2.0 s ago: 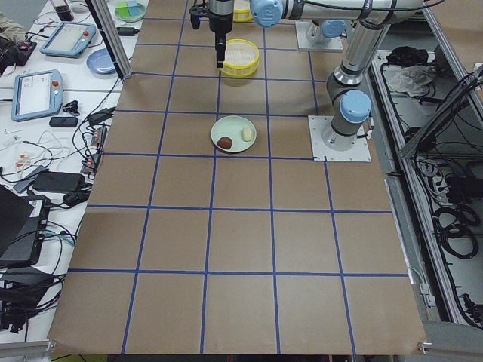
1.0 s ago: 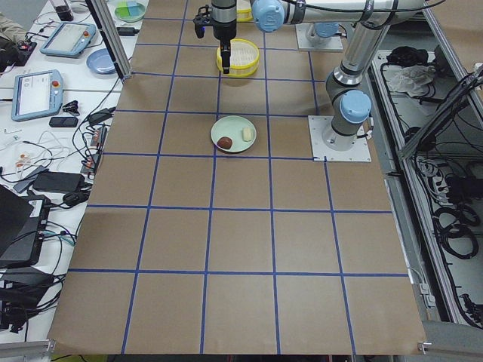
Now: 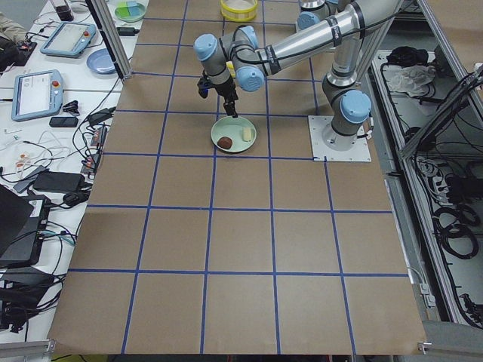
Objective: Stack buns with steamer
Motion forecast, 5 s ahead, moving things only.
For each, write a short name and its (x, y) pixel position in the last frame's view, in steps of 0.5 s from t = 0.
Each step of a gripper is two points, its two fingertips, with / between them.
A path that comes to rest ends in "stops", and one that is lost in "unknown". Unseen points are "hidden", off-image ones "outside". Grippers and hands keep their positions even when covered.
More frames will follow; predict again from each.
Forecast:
pale cream bun: (248, 134) (248, 134) (248, 134) (246, 133) (243, 131) (240, 129) (238, 128) hidden hidden hidden hidden
yellow steamer tier: (239, 8) (239, 8) (239, 8) (238, 8) (236, 10) (234, 11) (233, 13) (234, 14) (235, 15) (236, 16) (236, 20)
robot's left gripper: (236, 117)/(237, 101) (240, 132)/(239, 116) (242, 137)/(241, 121) (245, 139)/(244, 123) (246, 135)/(245, 130) (241, 132)/(241, 130) (228, 118)/(228, 117) (222, 88)/(222, 87) (225, 58)/(224, 56) (234, 52)/(234, 51) (236, 55)/(235, 51)
robot's right gripper: outside outside (233, 0)/outside outside outside outside (234, 6)/(234, 5) (236, 9)/(236, 8) stops

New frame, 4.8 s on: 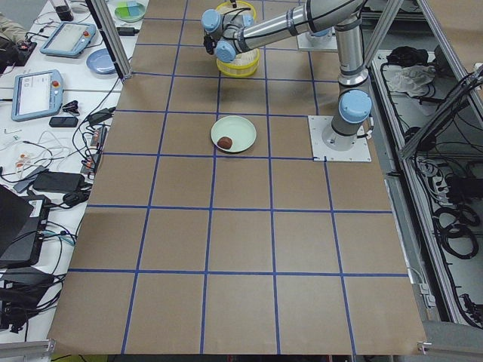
brown bun: (225, 143) (225, 143) (225, 143) (225, 143) (225, 143) (225, 143) (225, 143) (223, 135) (219, 122) (215, 108) (223, 63)
yellow steamer tier: (236, 17) (236, 23) (237, 29) (237, 36) (237, 39) (237, 43) stops
robot's left gripper: (236, 54)/(236, 53) (234, 57)/(231, 46) (222, 68)/(218, 53) (218, 92)/(219, 77) (219, 129)/(224, 113) (221, 145)/(227, 129) (223, 146)/(227, 130) (226, 147)/(229, 135) (225, 141)/(226, 138) (217, 110)/(217, 108) (223, 63)/(223, 61)
robot's right gripper: (236, 9)/(236, 9) (236, 12)/(236, 11) (236, 19)/(236, 18) (235, 31)/(234, 30) (234, 34)/(234, 33) (235, 35)/(235, 34) (236, 36)/(235, 35) (236, 37)/(236, 36) (233, 36)/(233, 31) (230, 4)/outside outside

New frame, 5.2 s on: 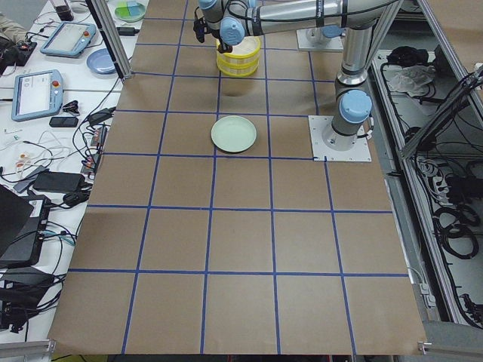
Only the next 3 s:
brown bun: (226, 48) (230, 46) (235, 45) (239, 46) stops
robot's left gripper: (227, 51)/(227, 50) (238, 43)/(238, 41) (240, 45)/(240, 41) (241, 50)/(237, 34) (232, 54)/(229, 38) (214, 63)/(213, 47) (217, 64)/(219, 51)

